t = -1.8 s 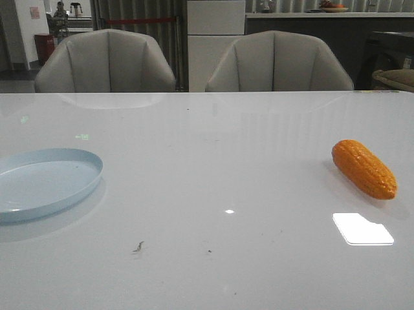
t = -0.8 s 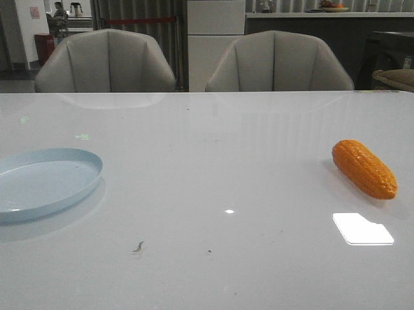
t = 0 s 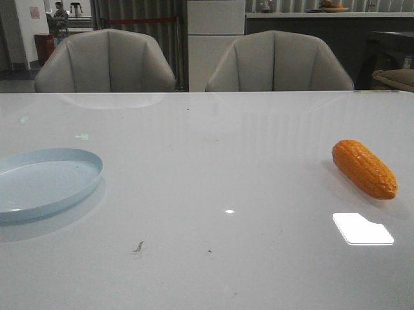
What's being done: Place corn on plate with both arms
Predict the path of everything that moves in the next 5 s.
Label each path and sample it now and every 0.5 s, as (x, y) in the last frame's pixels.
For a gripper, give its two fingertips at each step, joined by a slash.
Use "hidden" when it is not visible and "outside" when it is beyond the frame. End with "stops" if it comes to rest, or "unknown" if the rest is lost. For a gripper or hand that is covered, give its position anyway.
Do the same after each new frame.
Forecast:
light blue plate: (29, 185) (29, 185) (29, 185) (29, 185) (29, 185) (53, 144) (93, 90) (161, 101) (207, 157) (207, 171) (206, 174)
robot's left gripper: outside outside outside outside outside outside (41, 94)/(48, 91) (128, 80)/(134, 76) (157, 171)/(164, 168) (138, 179)/(165, 169) (130, 96)/(154, 87)

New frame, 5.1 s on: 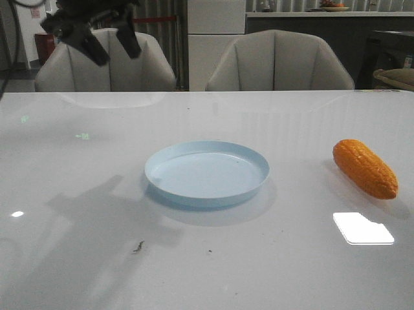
orange corn cob: (365, 169) (365, 169) (365, 169) (365, 169) (365, 169) (348, 145) (292, 142) (220, 162) (206, 166) stops
robot's left gripper: (116, 70)/(141, 62) outside outside outside outside outside outside outside stops
robot's right gripper: outside outside outside (365, 60)/(405, 63) (357, 142)/(394, 141) (355, 145)/(386, 144) (239, 67)/(267, 67) (194, 129)/(221, 125) (193, 125)/(229, 121) outside outside

